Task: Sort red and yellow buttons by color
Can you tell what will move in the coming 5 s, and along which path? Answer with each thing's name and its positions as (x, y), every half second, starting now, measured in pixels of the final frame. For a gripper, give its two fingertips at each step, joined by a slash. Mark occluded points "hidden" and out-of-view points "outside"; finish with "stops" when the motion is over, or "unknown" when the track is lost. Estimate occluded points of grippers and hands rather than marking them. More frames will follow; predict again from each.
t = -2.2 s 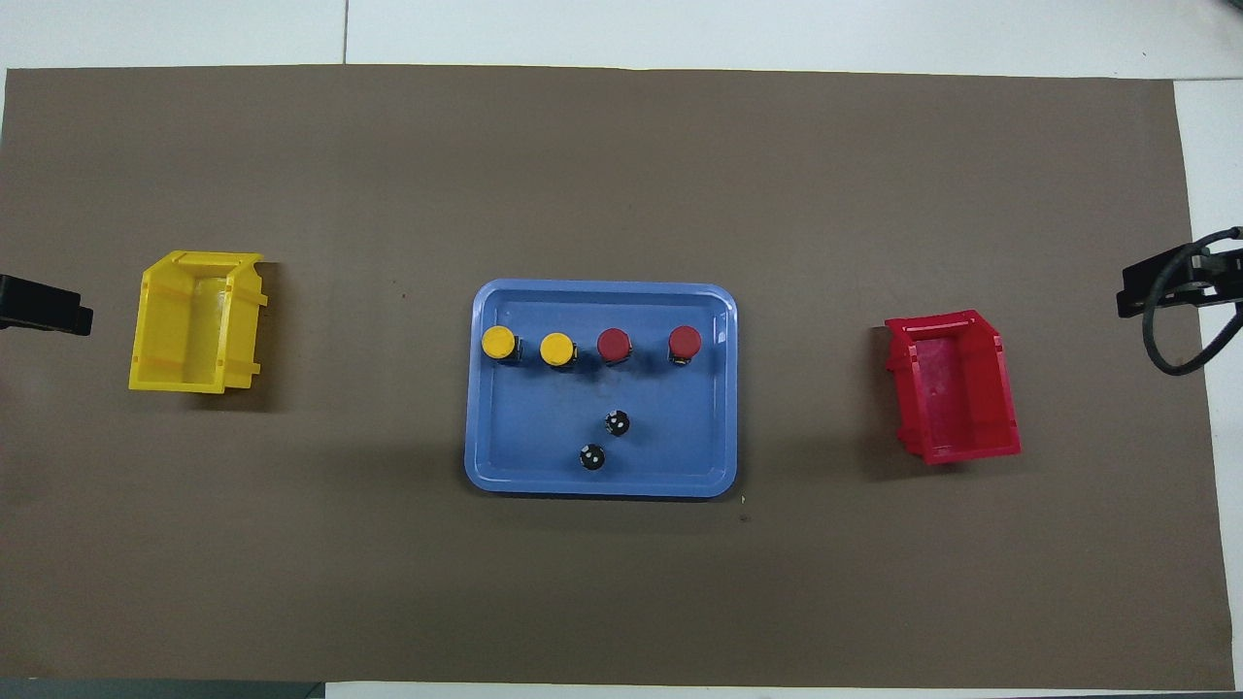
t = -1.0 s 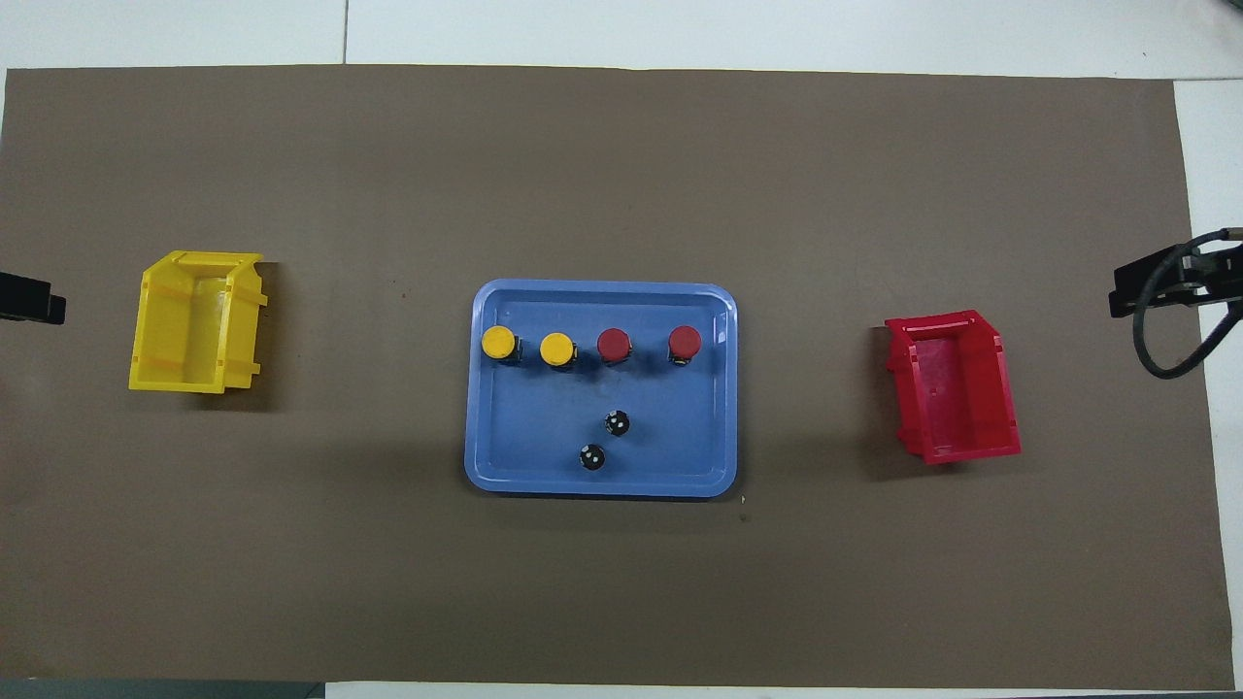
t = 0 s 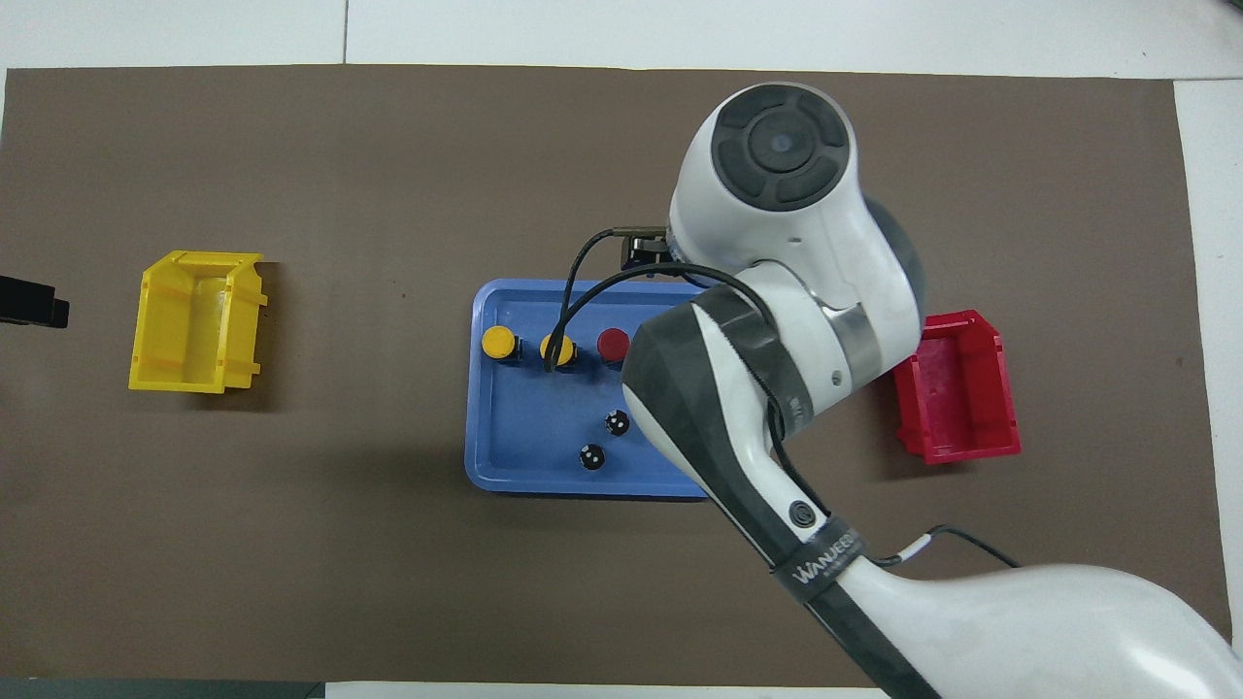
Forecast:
red button: hidden hidden hidden hidden (954, 348) (958, 378) (958, 400) (957, 409) stops
yellow button: (499, 344) (499, 344) (499, 344) (499, 344) (499, 344) (499, 344) (499, 344) (499, 344) (499, 344) hidden (314, 306)
robot's left gripper: (51, 313)/outside (50, 301)/outside (67, 304)/outside (70, 304)/outside (126, 281)/(17, 291) (439, 300)/(361, 313) (492, 319)/(432, 330) (512, 326)/(453, 336) (524, 337)/(467, 347) (510, 323)/(479, 330) (293, 283)/(253, 288)
robot's right gripper: (737, 274)/(653, 270) (713, 328)/(640, 327) (713, 347)/(656, 347) (719, 335)/(688, 333) (945, 335)/(908, 338) (995, 384)/(962, 388) (991, 408)/(960, 412) (983, 415)/(950, 419) (1018, 389)/(967, 396) (1103, 349)/(1033, 361) (919, 300)/(845, 304)

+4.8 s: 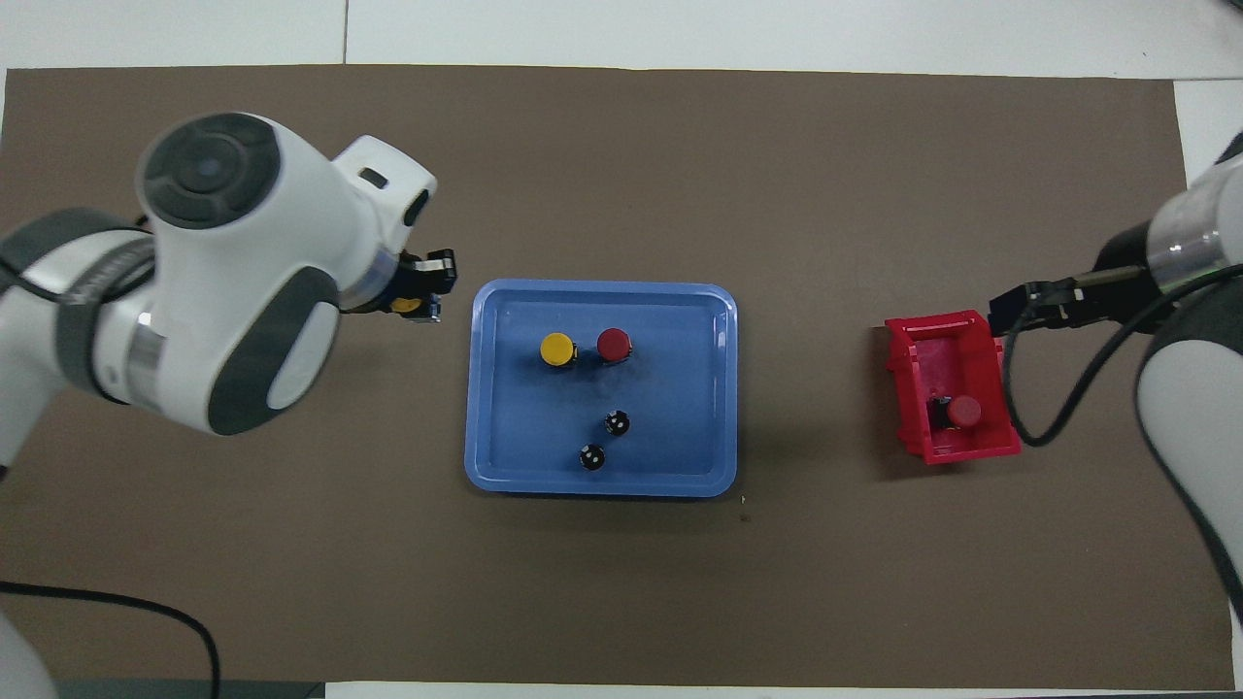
red button: (614, 346) (614, 346) (614, 346) hidden hidden hidden (981, 343) (964, 364) (948, 373) stops
yellow button: (414, 305) (198, 307) (157, 321) (180, 337) (192, 348) stops
robot's left gripper: (431, 292)/(395, 300) (190, 294)/(151, 295) (149, 314)/(113, 316) (182, 332)/(148, 333) (208, 347)/(176, 348) (207, 340)/(163, 342) (163, 312)/(109, 315) (290, 272)/(205, 285) (565, 344)/(489, 366) (599, 360)/(537, 379) (579, 339)/(524, 357)
robot's right gripper: (1077, 315)/(1003, 325) (722, 286)/(653, 285) (662, 310)/(601, 307) (641, 338)/(586, 335) (635, 346)/(601, 344) (826, 285)/(788, 286) (1024, 337)/(988, 343) (997, 357)/(964, 363) (977, 368)/(946, 374) (973, 364)/(929, 372) (1077, 336)/(1018, 349)

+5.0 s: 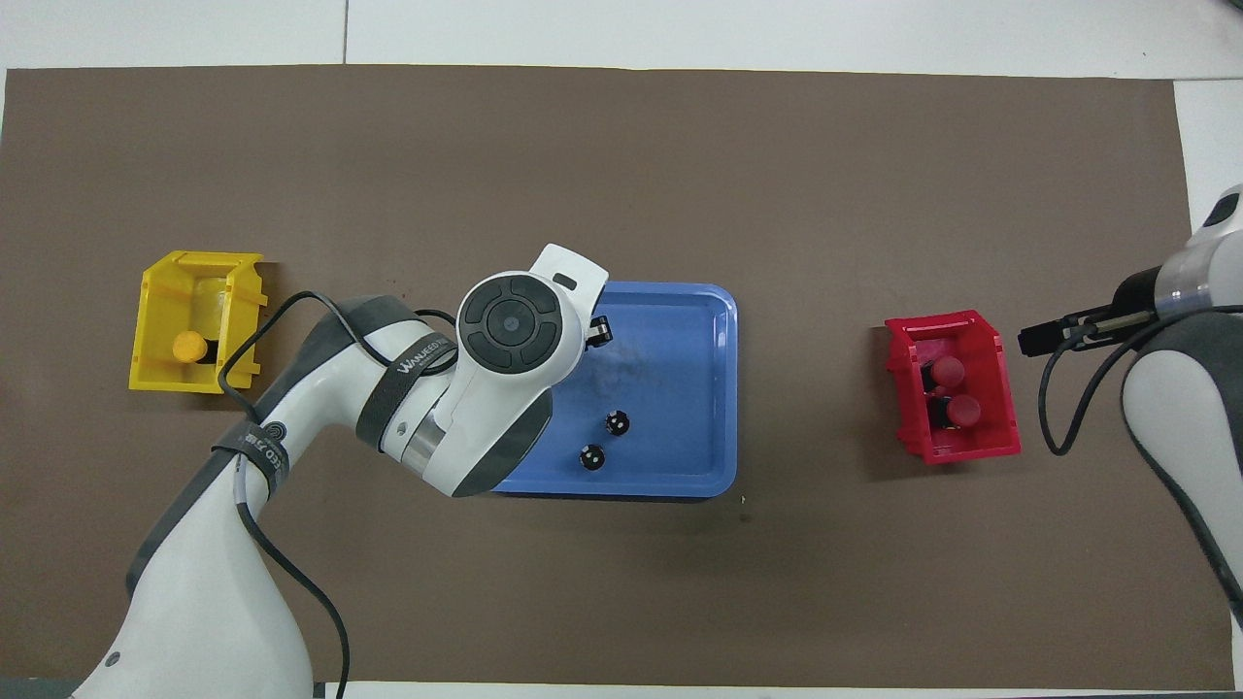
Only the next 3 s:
yellow button: hidden hidden (297, 268) (195, 264) (177, 276) (188, 292) (188, 299)
robot's left gripper: (577, 339)/(526, 356) (568, 337)/(538, 347) (410, 272)/(373, 278) (171, 246)/(133, 248) (176, 263)/(141, 265) (191, 284)/(158, 286) (200, 273)/(137, 280)
robot's right gripper: (1088, 331)/(1025, 344) (1216, 317)/(1111, 335) outside/(1139, 333) outside/(1147, 320) outside/(1167, 320) outside/(1145, 320) outside/(1143, 321)

